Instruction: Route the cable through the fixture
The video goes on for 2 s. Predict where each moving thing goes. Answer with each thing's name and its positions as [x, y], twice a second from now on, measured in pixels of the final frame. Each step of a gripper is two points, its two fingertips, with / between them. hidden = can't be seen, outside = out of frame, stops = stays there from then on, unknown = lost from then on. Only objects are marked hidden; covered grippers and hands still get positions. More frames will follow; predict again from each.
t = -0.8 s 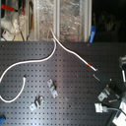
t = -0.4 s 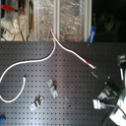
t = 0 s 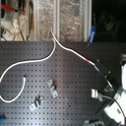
robot's right gripper: [110, 54]/[111, 53] [104, 55]/[105, 54] [101, 55]/[102, 55] [100, 53]/[101, 52] [96, 52]/[97, 51]

